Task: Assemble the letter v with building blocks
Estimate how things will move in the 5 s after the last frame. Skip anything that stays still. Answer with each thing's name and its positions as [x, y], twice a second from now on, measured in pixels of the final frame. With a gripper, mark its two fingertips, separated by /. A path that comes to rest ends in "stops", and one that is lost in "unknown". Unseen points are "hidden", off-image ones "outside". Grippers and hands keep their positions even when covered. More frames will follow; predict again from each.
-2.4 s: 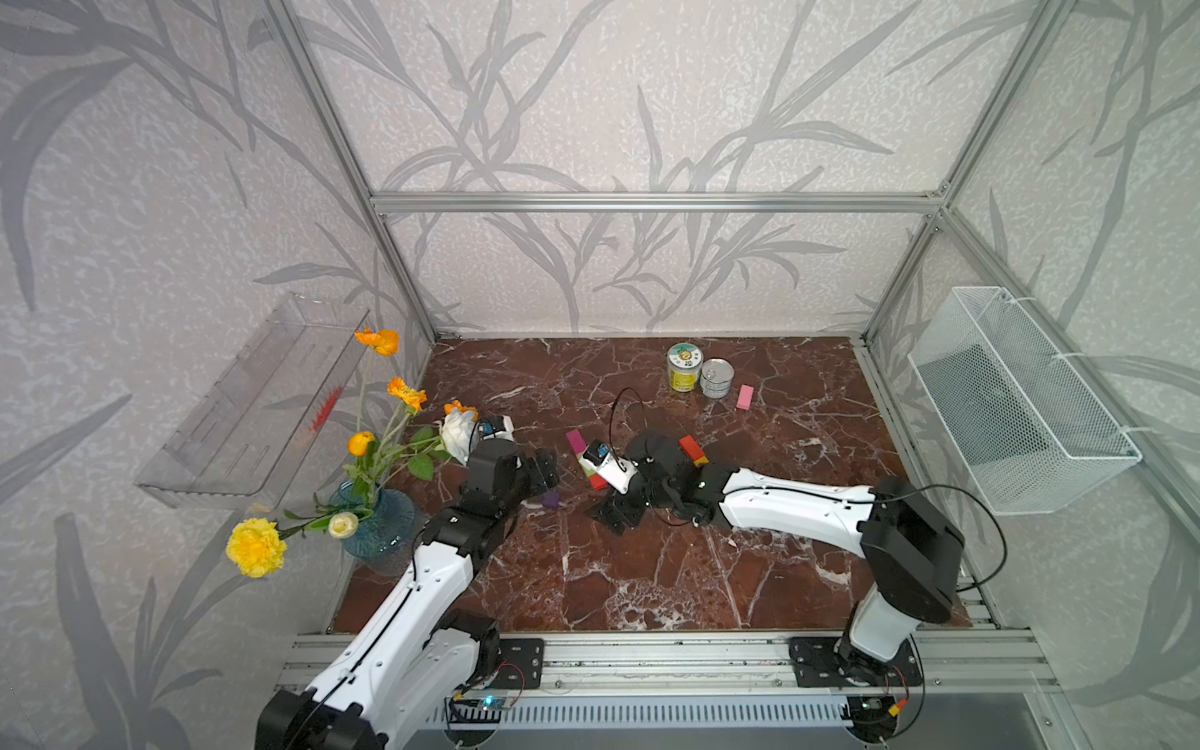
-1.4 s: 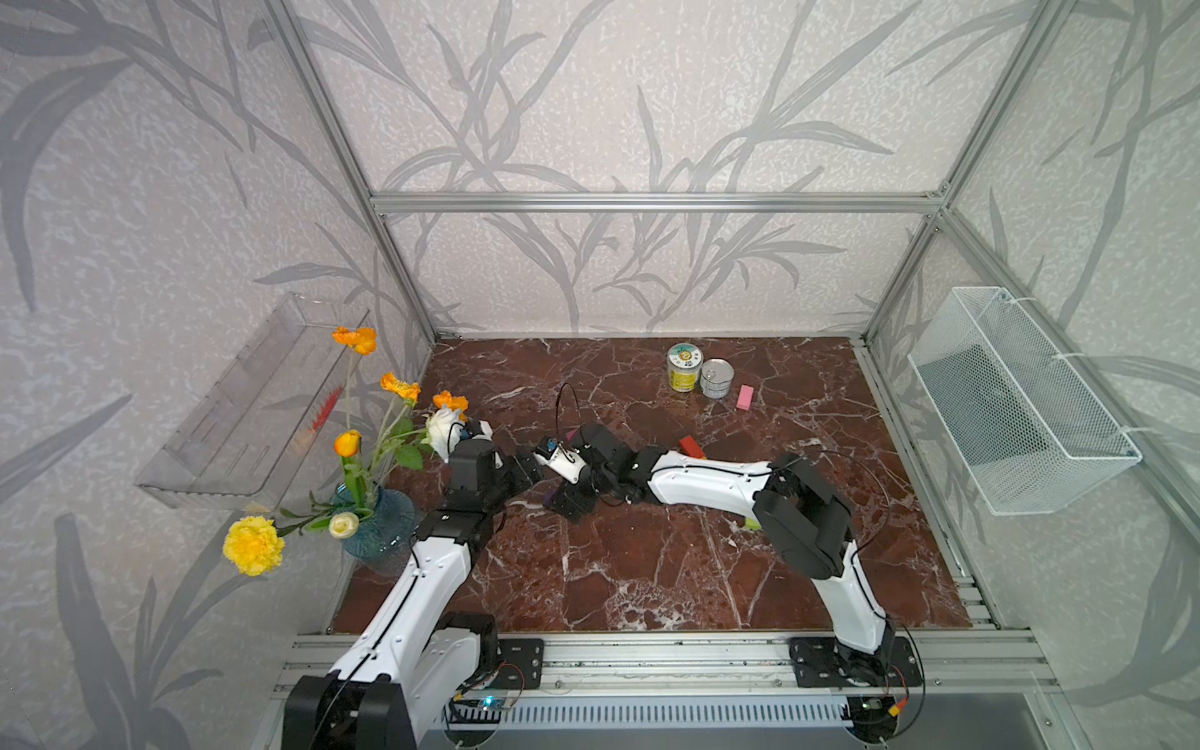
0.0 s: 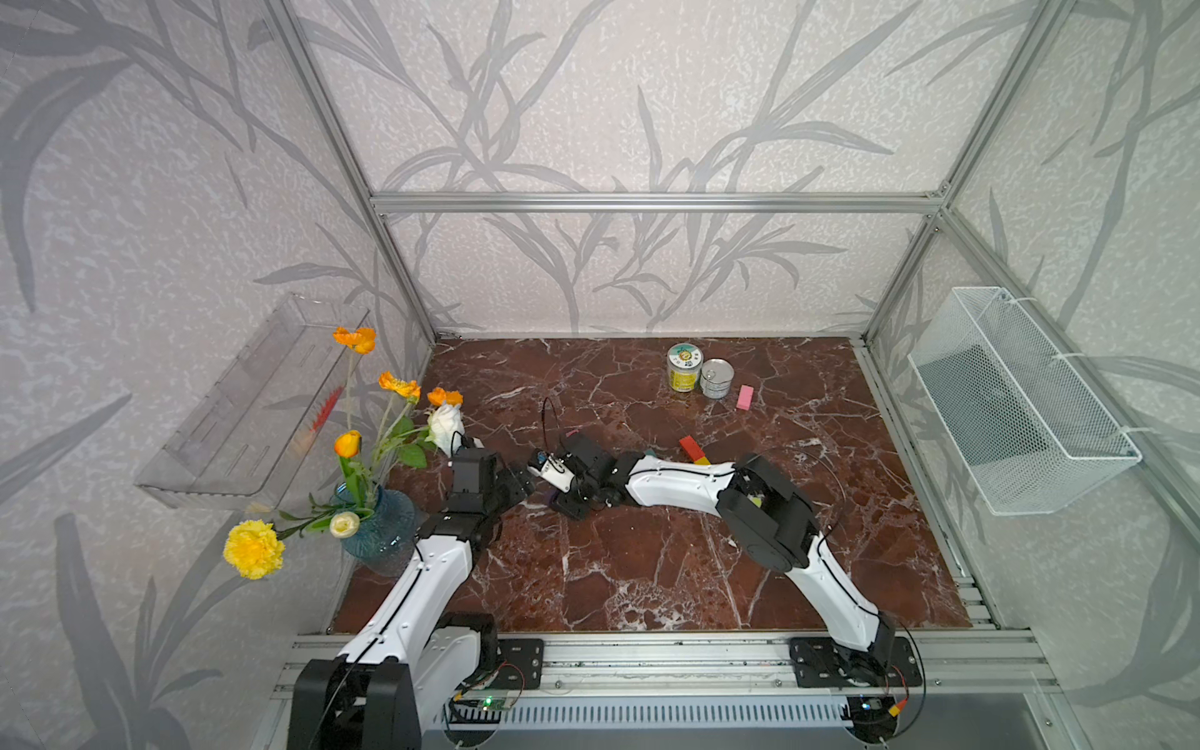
long purple block: [542, 495] [544, 495] hidden [619, 472] [619, 472] hidden hidden hidden hidden hidden hidden
left gripper: [523, 471]/[531, 491] [526, 471]/[534, 491] [537, 462]/[547, 486] [571, 453]/[579, 479] [611, 447]/[614, 473] [645, 450]/[644, 476] [659, 456]/[656, 482] [663, 461]/[658, 487] [671, 467]/[664, 491] [683, 477]/[674, 500] [692, 485]/[681, 507]
right gripper: [568, 517]/[551, 501] [571, 519]/[556, 504] [596, 522]/[580, 506] [638, 514]/[622, 497] [679, 509]/[666, 491] [705, 516]/[694, 495] [714, 524]/[704, 501] [716, 529]/[707, 506] [721, 532]/[712, 508] [730, 537]/[725, 512] [726, 540]/[725, 514]

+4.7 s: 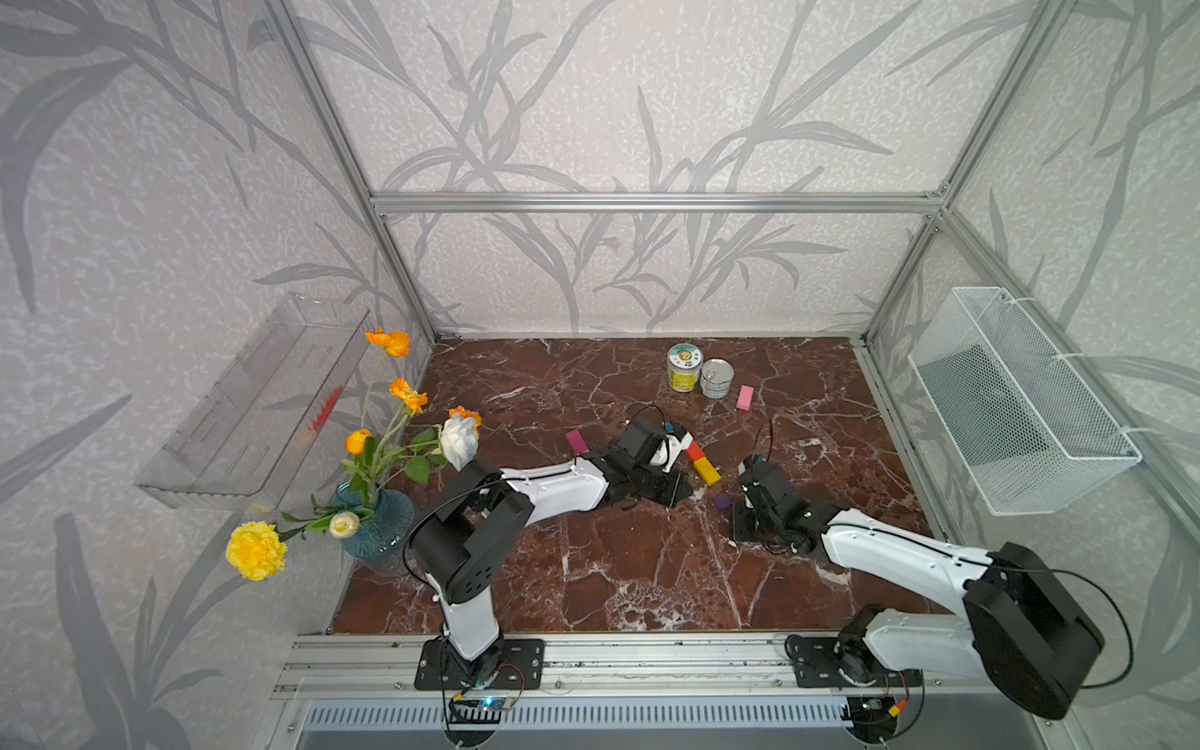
left gripper: [688, 482]/[677, 504] [695, 486]/[683, 508] [702, 487]/[690, 510] [704, 485]/[692, 506] stops
right gripper: [733, 540]/[731, 514] [724, 539]/[724, 513] [724, 530]/[726, 504] [725, 524]/[727, 500] [724, 519]/[728, 495] [725, 518]/[729, 494] [726, 518]/[731, 493] [728, 517]/[734, 493] [729, 517]/[735, 493] [732, 518]/[737, 494] [748, 524]/[751, 497]

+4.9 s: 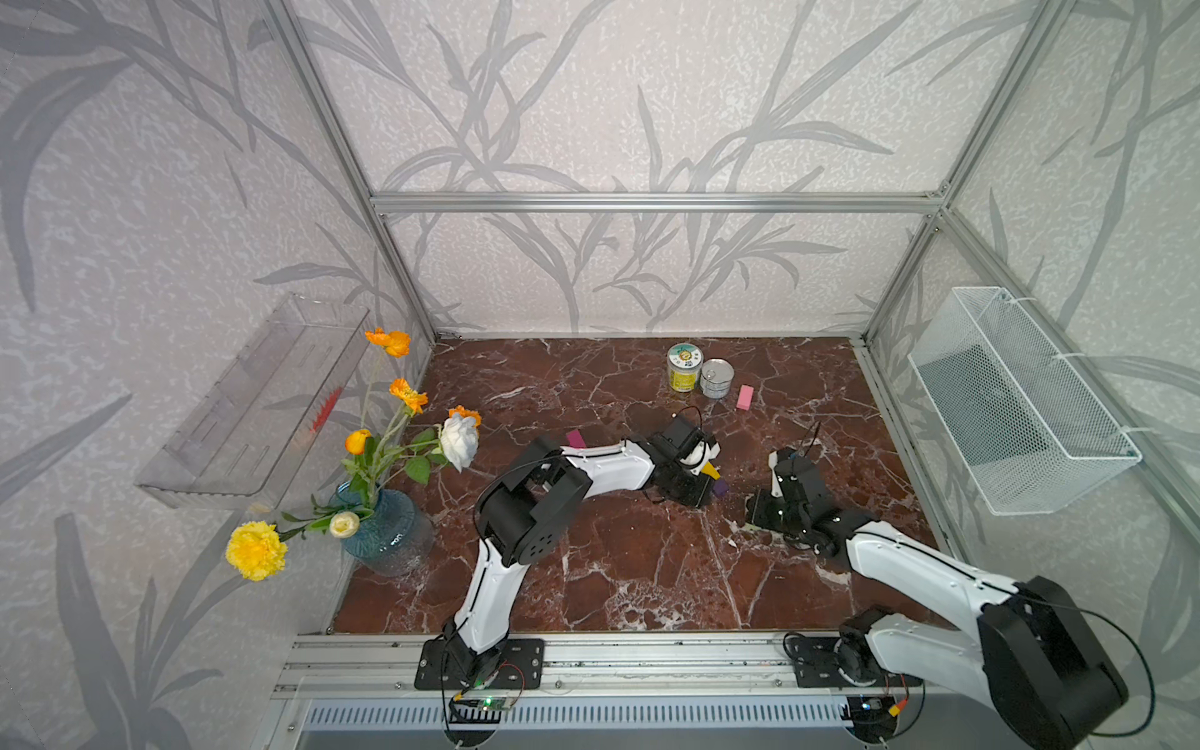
lime green block: [752, 514] [752, 514] [752, 514] hidden hidden hidden hidden [743, 472] stops
left gripper: [713, 487]/[701, 508] [716, 474]/[705, 497] [704, 462]/[694, 487] [698, 459]/[688, 484] [698, 458]/[689, 482] [704, 451]/[694, 475] [714, 445]/[703, 466] [726, 438]/[714, 458] [742, 449]/[728, 468] stops
right gripper: [746, 523]/[750, 497] [757, 529]/[761, 499] [747, 528]/[750, 498] [748, 526]/[750, 496] [750, 520]/[752, 491] [747, 506]/[747, 477] [737, 490]/[738, 462] [746, 485]/[749, 457] [760, 484]/[766, 459] [753, 488]/[761, 464] [752, 491]/[760, 468]

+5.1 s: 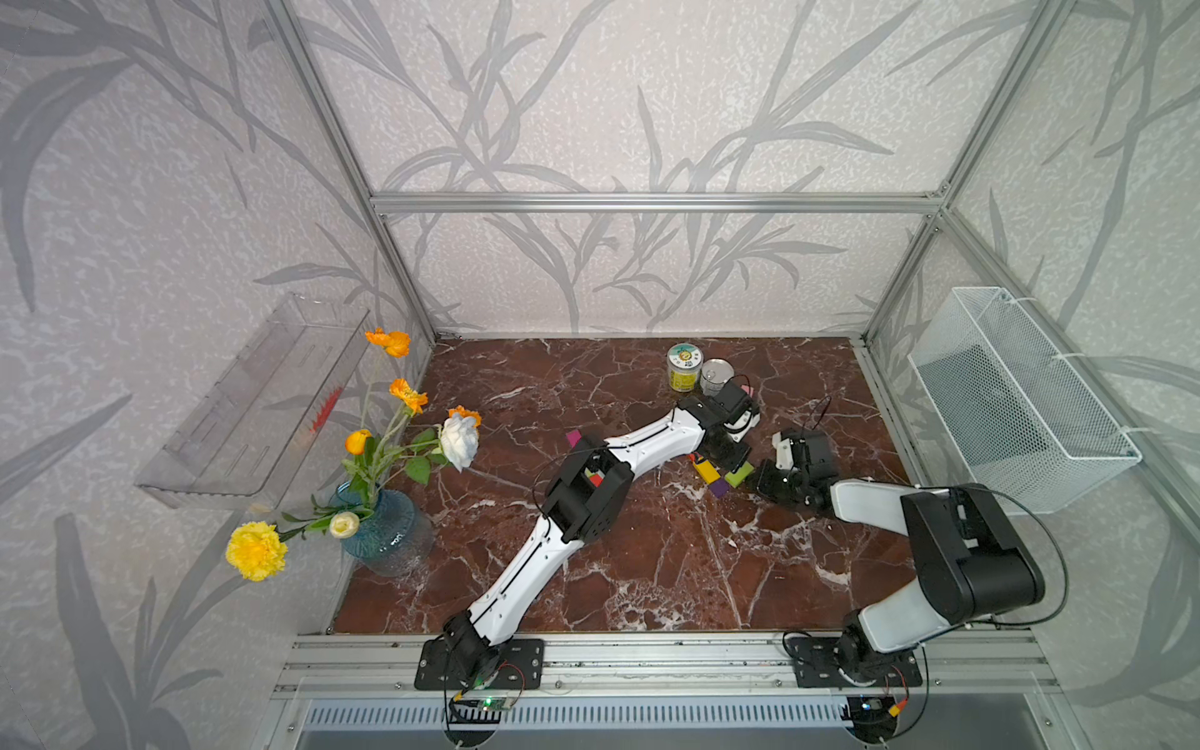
left gripper: [750, 454]/[733, 471] [748, 456]/[731, 472] [748, 456]/[731, 472] [748, 456]/[731, 472] [748, 456]/[731, 472] [733, 435]/[719, 455] [713, 415]/[702, 436] [699, 409]/[687, 433] stops
right gripper: [752, 491]/[759, 469] [750, 493]/[757, 471] [748, 493]/[756, 471] [748, 495]/[756, 472] [748, 495]/[756, 472] [761, 488]/[766, 462] [765, 452]/[767, 426] [755, 414]/[756, 389] [743, 392]/[745, 368] [737, 394]/[739, 371] [732, 396]/[733, 375]

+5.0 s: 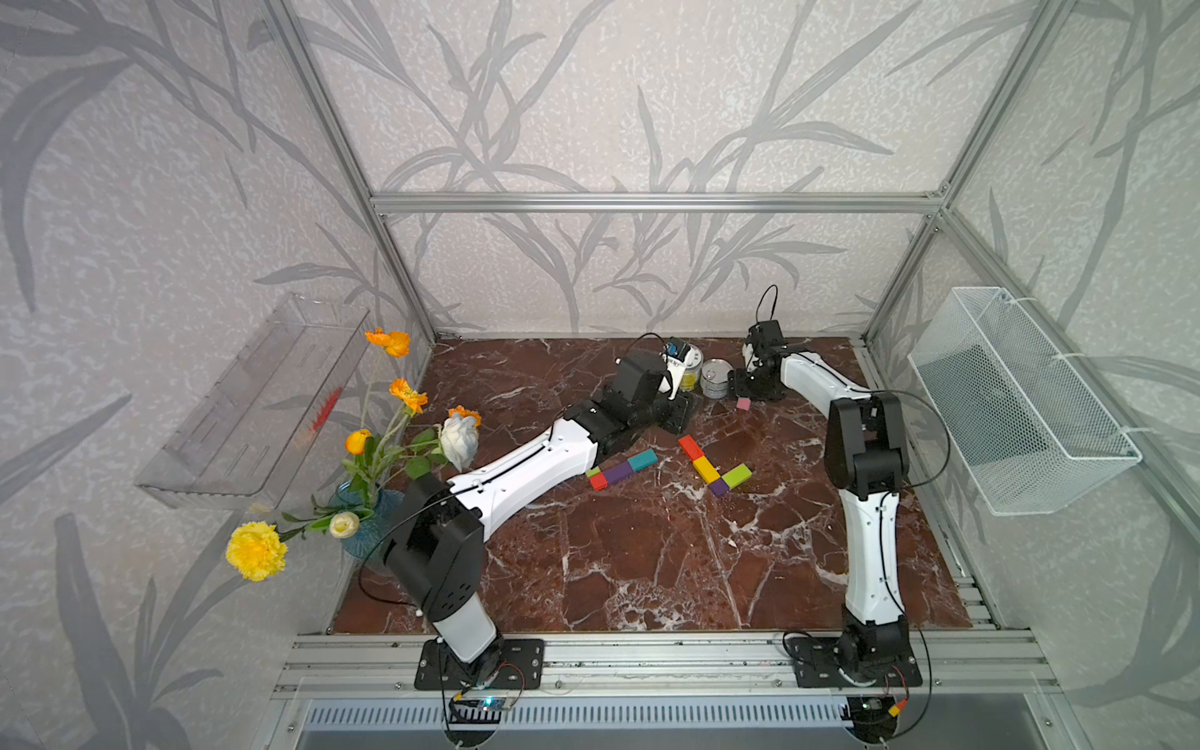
light pink block: [744, 397] [744, 397] [748, 400] [755, 421] [765, 450] [767, 457] [769, 463] [769, 463] [769, 463] [766, 458] [763, 454]
left gripper: [692, 411]/[681, 435] [693, 411]/[682, 435] [698, 409]/[687, 433] [705, 410]/[694, 433] [713, 414]/[701, 437] [723, 423]/[711, 444] [734, 430]/[721, 450] [748, 433]/[735, 452] [757, 438]/[744, 457] [751, 431]/[739, 451] [744, 424]/[733, 444]
right gripper: [731, 396]/[733, 375] [736, 398]/[738, 378] [741, 400]/[743, 379] [748, 421]/[751, 400] [757, 450]/[761, 427] [757, 456]/[762, 434] [763, 465]/[768, 442] [780, 483]/[784, 456] [780, 492]/[783, 466] [773, 482]/[778, 456] [767, 471]/[773, 446]

